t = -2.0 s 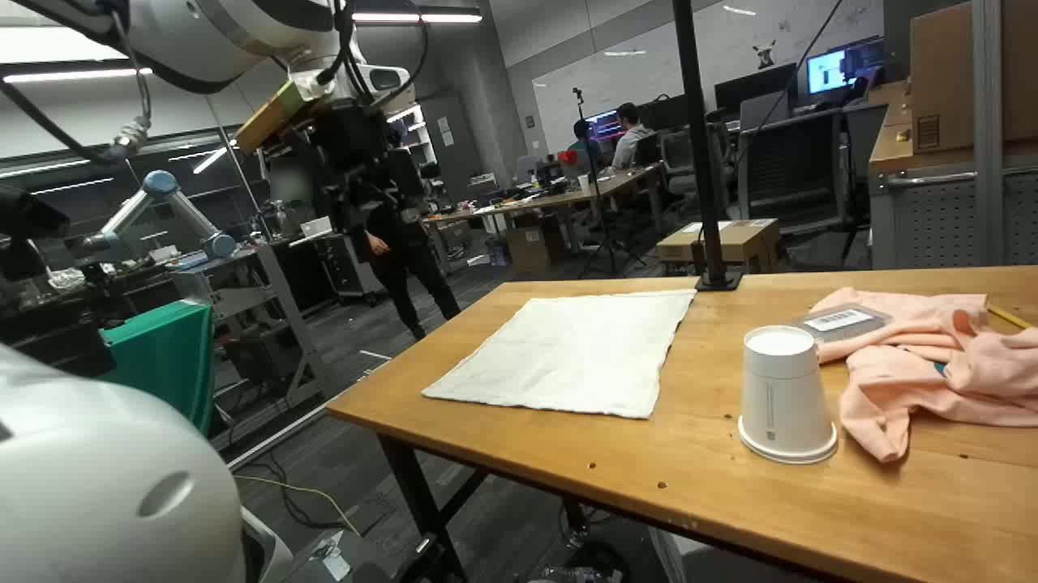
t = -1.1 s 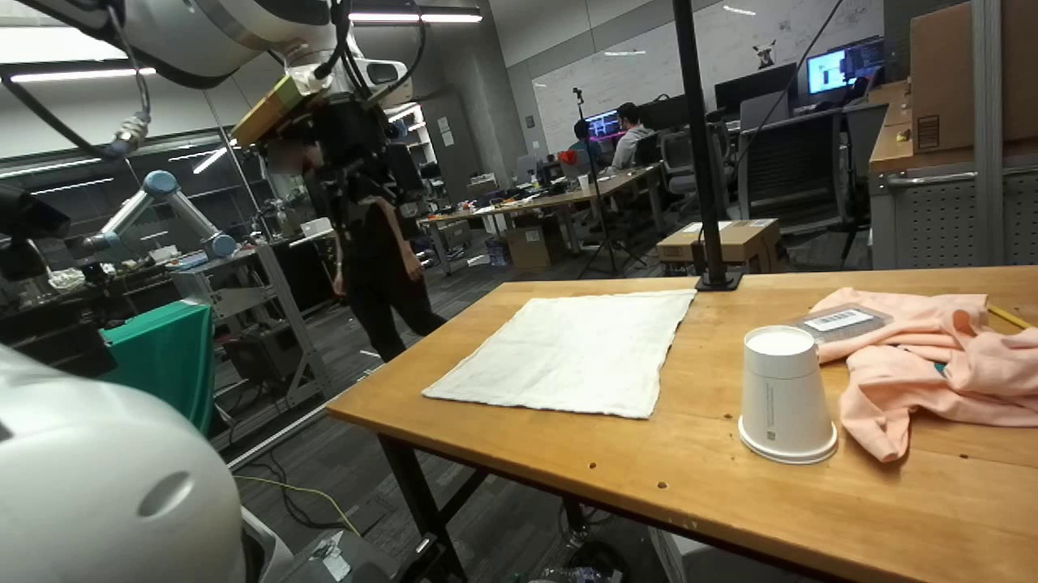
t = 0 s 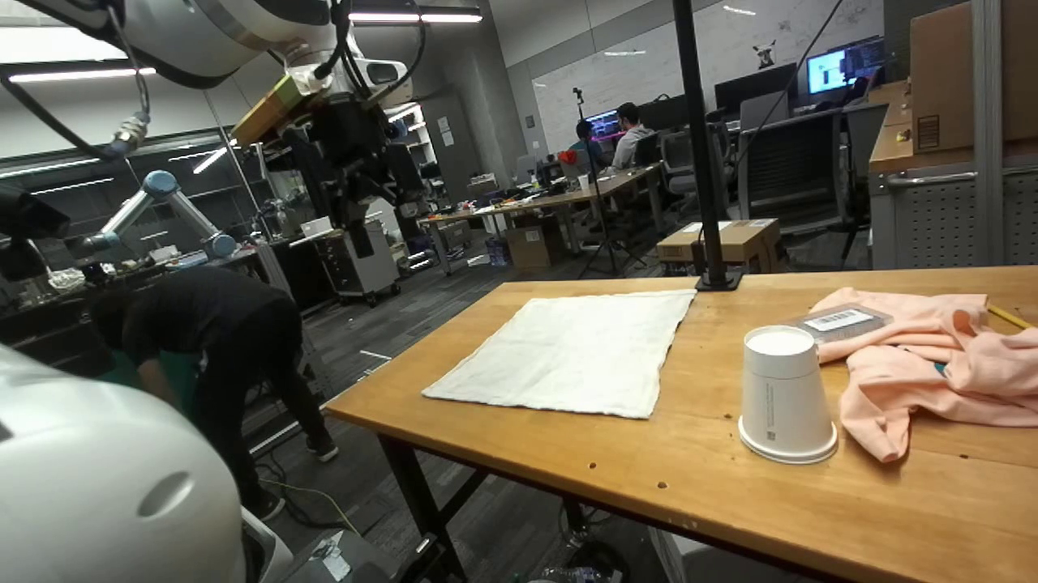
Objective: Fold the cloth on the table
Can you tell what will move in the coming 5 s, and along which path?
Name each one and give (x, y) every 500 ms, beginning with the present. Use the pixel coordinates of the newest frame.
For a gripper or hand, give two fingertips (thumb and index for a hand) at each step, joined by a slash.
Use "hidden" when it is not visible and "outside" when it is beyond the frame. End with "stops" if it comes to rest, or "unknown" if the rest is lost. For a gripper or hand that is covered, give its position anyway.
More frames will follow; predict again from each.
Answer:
white cloth: (569, 351) (569, 351) (569, 351) (569, 351) (569, 351) (569, 351) (569, 351) (568, 351) (565, 356) (561, 368) (552, 365)
long metal bar: (279, 437) (279, 437) (308, 397) (297, 343) (253, 314) (249, 288) (244, 261) (239, 215) (276, 154) (332, 124) (368, 126)
human hand on the left: outside outside outside (203, 409)/(197, 421) (200, 342)/(188, 353) (240, 296)/(230, 306) (280, 250)/(271, 259) (298, 206)/(295, 214) (318, 158)/(314, 162) (318, 154)/(313, 159) outside
gripper: (414, 237)/(370, 255) (415, 240)/(372, 258) (470, 260)/(423, 281) (553, 299)/(502, 312) (607, 337)/(553, 338) (626, 370)/(572, 367) (638, 401)/(583, 392) (635, 415)/(589, 402) (596, 418)/(582, 415) (559, 419)/(556, 419) (498, 369)/(496, 369)

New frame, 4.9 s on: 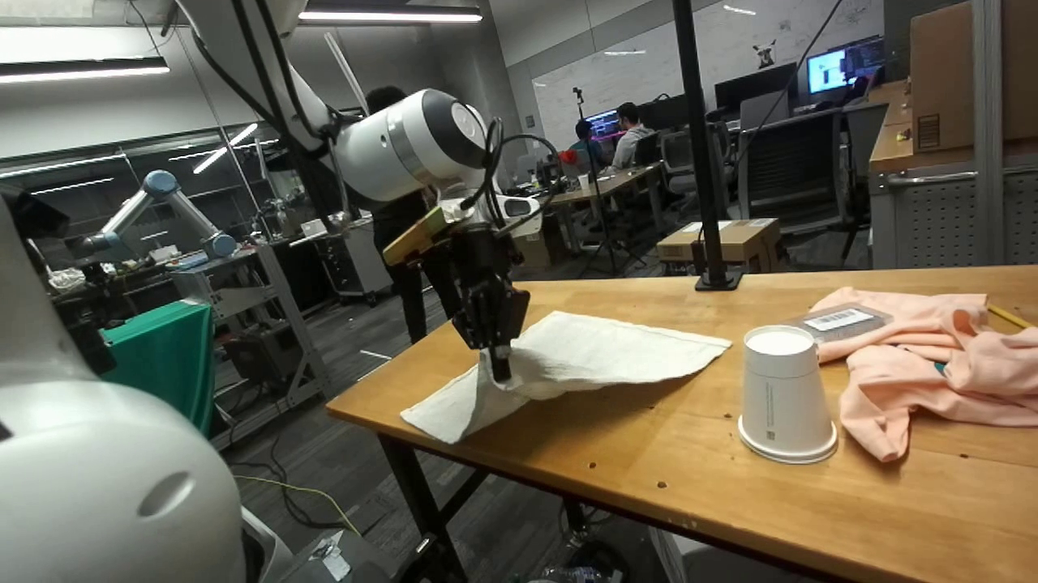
white cloth: (555, 366) (538, 360) (537, 357) (535, 346) (532, 341) (537, 341) (542, 343) stops
long metal bar: (367, 120) (377, 167) (396, 191) (405, 197) (405, 192) (421, 157) (439, 118) (493, 105) (587, 122) (682, 139) (749, 138)
human hand on the left: outside outside (415, 222)/(415, 230) (423, 219)/(424, 227) (425, 220)/(425, 228) (442, 211)/(442, 220) (462, 201)/(462, 209) (515, 191)/(516, 199) (608, 179)/(611, 188) (700, 167)/(706, 177) (770, 169)/(776, 180)
human hand on the right: outside outside outside outside outside outside outside outside outside (652, 5)/(662, 8) (705, 5)/(717, 5)
gripper: (506, 381)/(503, 381) (477, 318)/(475, 319) (503, 310)/(501, 311) (515, 293)/(513, 293) (513, 283)/(511, 283) (543, 290)/(541, 290) (538, 286)/(536, 286) (535, 315)/(533, 315) (538, 323)/(535, 323) (557, 299)/(532, 303) (587, 292)/(549, 296)

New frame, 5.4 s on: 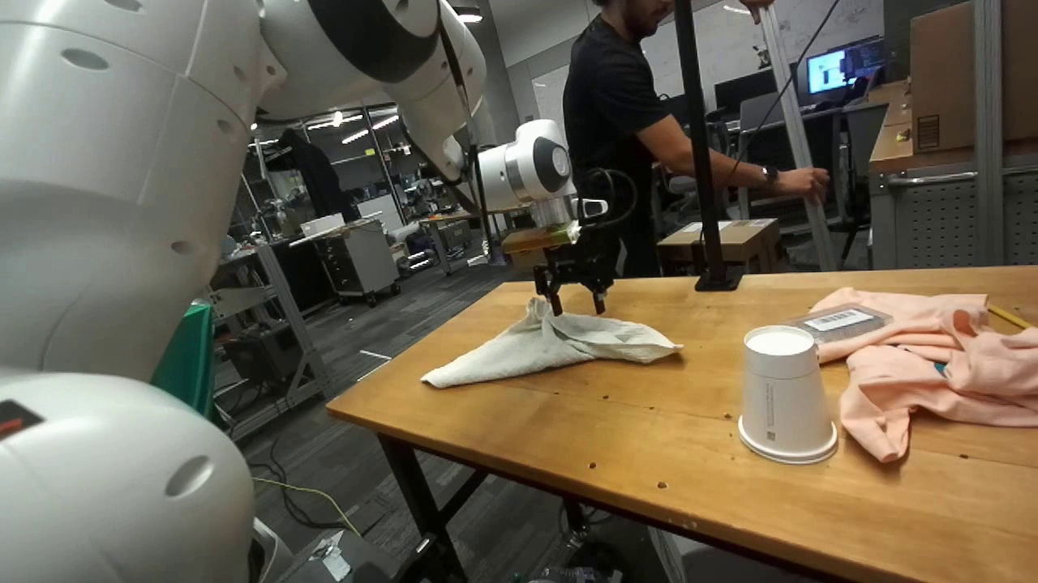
white cloth: (545, 343) (545, 343) (545, 343) (545, 343) (545, 343) (546, 344) (547, 344) (547, 345) (545, 344) (538, 340) (525, 334)
long metal bar: (798, 133) (839, 123) (850, 126) (815, 131) (779, 136) (753, 142) (744, 150) (747, 151) (762, 146) (773, 142) (778, 142)
human hand on the left: (822, 173)/(827, 185) (864, 168)/(868, 180) (874, 168)/(877, 180) (842, 177)/(846, 189) (810, 185)/(814, 198) (785, 192)/(791, 206) (777, 196)/(784, 212) (764, 199)/(771, 216) (748, 202)/(753, 217) (708, 208)/(711, 221) (639, 218)/(642, 229)
human hand on the right: (757, 5)/(772, 2) outside outside outside outside (708, 18)/(722, 20) (700, 30)/(712, 32) (705, 31)/(717, 34) (724, 21)/(738, 23) (737, 23)/(753, 24) (743, 37)/(760, 39)
gripper: (600, 312)/(561, 315) (611, 341)/(568, 341) (599, 340)/(563, 329) (613, 334)/(577, 326) (645, 331)/(607, 326) (657, 335)/(618, 329) (668, 349)/(629, 342) (665, 366)/(628, 358) (652, 364)/(637, 360) (631, 349)/(627, 349) (583, 294)/(580, 295)

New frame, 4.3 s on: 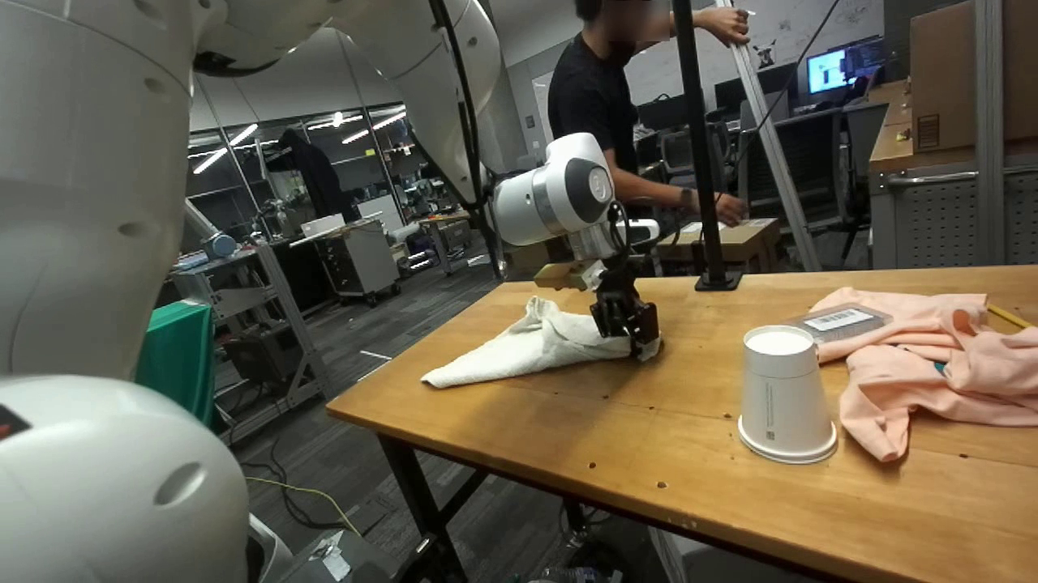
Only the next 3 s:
white cloth: (543, 343) (531, 337) (519, 330) (500, 338) (490, 352) stops
long metal bar: (770, 142) (775, 142) (780, 142) (801, 142) (814, 142) (812, 142) (804, 142)
human hand on the left: (740, 204)/(743, 217) (671, 213)/(674, 225) (602, 223)/(605, 233) (625, 209)/(628, 219) (665, 193)/(669, 203) (751, 181)/(757, 193) (824, 199)/(824, 217)
human hand on the right: (735, 16)/(749, 18) (740, 30)/(756, 32) (746, 45)/(764, 46) (777, 59)/(793, 64) (795, 74)/(810, 78) (795, 77)/(809, 82) (790, 73)/(801, 78)
gripper: (639, 360)/(634, 359) (613, 322)/(609, 322) (538, 272)/(536, 274) (456, 294)/(454, 296) (421, 317)/(416, 321) (417, 309)/(405, 321) (419, 312)/(404, 325)

